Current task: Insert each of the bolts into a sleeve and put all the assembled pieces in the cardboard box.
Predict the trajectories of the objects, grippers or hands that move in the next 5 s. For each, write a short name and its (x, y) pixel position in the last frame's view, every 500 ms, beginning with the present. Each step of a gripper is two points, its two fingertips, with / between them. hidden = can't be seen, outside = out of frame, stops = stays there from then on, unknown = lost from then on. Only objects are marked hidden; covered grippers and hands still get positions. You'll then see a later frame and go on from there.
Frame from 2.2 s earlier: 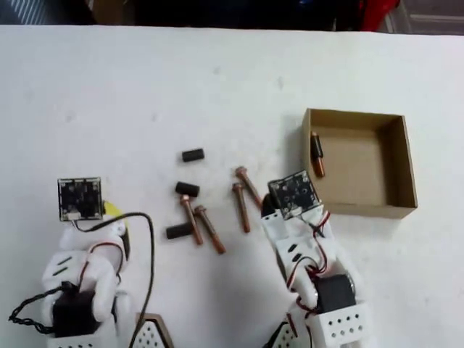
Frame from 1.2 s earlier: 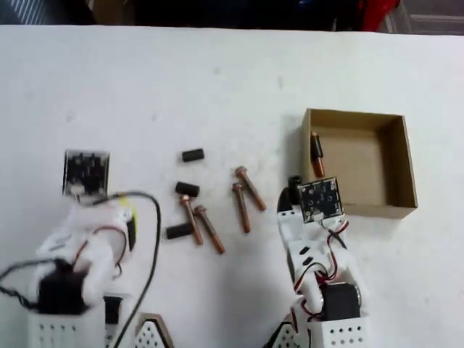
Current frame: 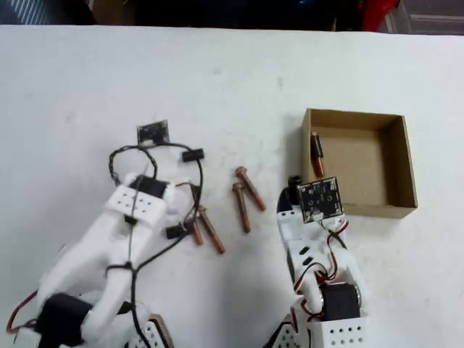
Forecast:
copper bolt: (191, 219) (191, 219) (192, 218) (191, 217) (190, 218) (186, 216) (187, 203) (181, 195) (174, 186) (167, 185) (161, 165)
copper bolt: (210, 229) (222, 225) (222, 225) (222, 225) (222, 225) (222, 225) (222, 225) (222, 225) (222, 225) hidden hidden
black sleeve: (295, 187) (294, 189) (294, 189) (294, 189) (294, 189) (294, 189) (293, 190) (279, 187) (252, 189) (224, 195) (213, 191)
left gripper: (176, 204)/(193, 203) (180, 206)/(204, 201) (179, 207)/(196, 203) (179, 207)/(195, 203) (179, 206)/(192, 202) (179, 202)/(190, 200) (180, 188)/(190, 187) (175, 180)/(186, 180) (169, 169)/(180, 169) (160, 164)/(174, 164) (154, 149)/(169, 151)
right gripper: (286, 188)/(302, 186) (285, 190)/(301, 187) (285, 190)/(301, 187) (285, 190)/(301, 187) (285, 190)/(301, 187) (285, 190)/(301, 187) (284, 191)/(300, 188) (270, 189)/(286, 184) (244, 191)/(259, 183) (216, 198)/(231, 189) (204, 195)/(220, 185)

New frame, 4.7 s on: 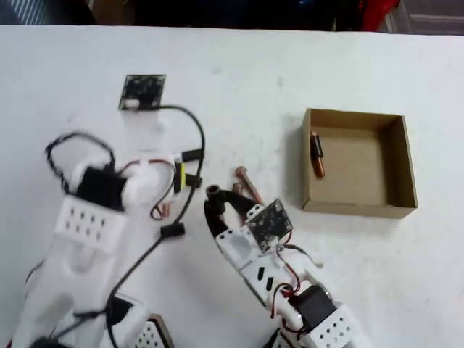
copper bolt: (164, 187) (158, 150) (167, 131) (198, 138) (205, 138) (207, 136) (211, 139) (212, 147) (211, 154) (209, 162) (211, 166)
black sleeve: (215, 197) (212, 187) (211, 181) (212, 183) (214, 182) stops
left gripper: (157, 164)/(171, 165) (153, 140)/(168, 141) (162, 127)/(179, 129) (191, 131)/(209, 134) (198, 130)/(216, 134) (199, 128)/(217, 131) (204, 133)/(221, 136) (206, 141)/(223, 145) (204, 150)/(221, 153) (203, 158)/(220, 161) (204, 159)/(222, 164)
right gripper: (206, 201)/(221, 191) (203, 191)/(219, 181) (201, 185)/(218, 174) (203, 187)/(219, 173) (205, 185)/(220, 171) (207, 182)/(222, 169) stops

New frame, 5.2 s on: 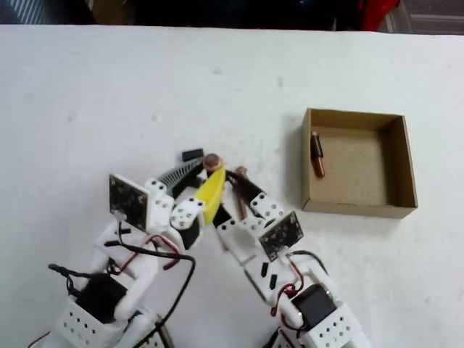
copper bolt: (212, 167) (218, 171) (221, 173) (223, 178) (221, 179) (224, 181) (237, 181) (266, 178) (284, 174) (293, 150) (313, 136)
black sleeve: (218, 181) (220, 181) (221, 181) (221, 181) (220, 181) (223, 182) (237, 182) (265, 181) (283, 177) (292, 150) (306, 128)
left gripper: (205, 159)/(223, 165) (210, 162)/(230, 169) (214, 164)/(233, 172) (215, 164)/(242, 175) (207, 155)/(242, 170) (176, 143)/(194, 148) (140, 158)/(144, 159) (133, 183)/(137, 183) (127, 189)/(131, 189) (119, 191)/(123, 191) (118, 193)/(123, 193)
right gripper: (208, 182)/(225, 171) (207, 181)/(228, 170) (208, 180)/(229, 170) (208, 179)/(230, 169) (207, 179)/(228, 169) (210, 181)/(231, 171) (224, 181)/(246, 173) (253, 177)/(276, 173) (272, 174)/(294, 170) (283, 151)/(303, 147) (305, 131)/(322, 128)

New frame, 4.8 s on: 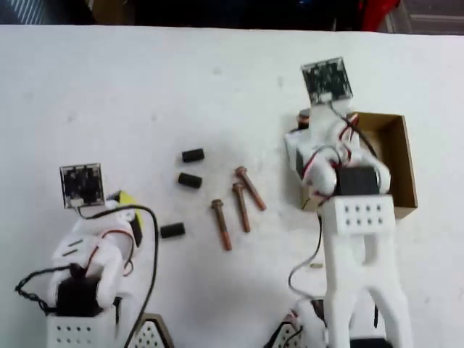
copper bolt: (307, 131) (323, 144) (338, 154) (338, 159) (339, 159) (339, 159) hidden (340, 159) stops
black sleeve: (306, 128) hidden (339, 146) (336, 153) (337, 152) hidden hidden (339, 152) stops
left gripper: (118, 191)/(123, 191) (119, 196)/(123, 196) (122, 212)/(127, 212) (127, 219)/(133, 219) (129, 220)/(134, 220) (130, 221)/(136, 221) (120, 221)/(125, 221) (100, 225)/(106, 224) (95, 228)/(101, 226) (90, 231)/(96, 229) (85, 233)/(91, 231)
right gripper: (299, 130)/(316, 126) (315, 133)/(332, 132) (331, 146)/(347, 146) (328, 150)/(351, 151) (327, 122)/(350, 122) (307, 104)/(330, 100) (253, 145)/(271, 133) (209, 186)/(223, 171) (200, 199)/(212, 183) (191, 212)/(202, 195) (183, 225)/(191, 207)

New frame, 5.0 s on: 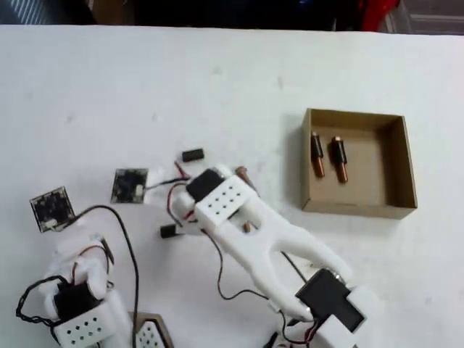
left gripper: (85, 233)/(91, 231) (82, 235)/(87, 233) (79, 236)/(84, 234) stops
right gripper: (183, 225)/(191, 207) (180, 229)/(186, 210) (177, 232)/(181, 212) (174, 235)/(176, 215) (174, 233)/(175, 215) (174, 232)/(174, 215) (172, 231)/(172, 216) (170, 231)/(169, 217) (169, 231)/(168, 218) (170, 231)/(168, 218) (174, 227)/(172, 214)

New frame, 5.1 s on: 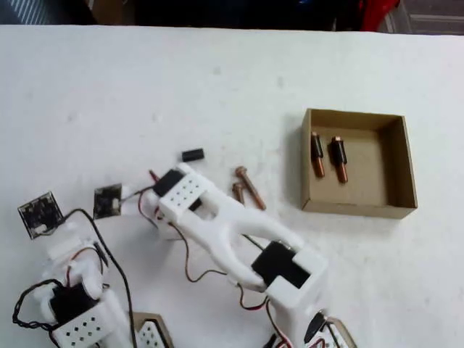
right gripper: (175, 226)/(173, 213) (191, 199)/(190, 186) (212, 194)/(215, 181) (234, 188)/(241, 176) (262, 188)/(273, 177) (275, 193)/(285, 183) (274, 197)/(285, 188) (271, 198)/(282, 189) (269, 198)/(280, 189) (267, 198)/(277, 189) (276, 186)/(287, 176)

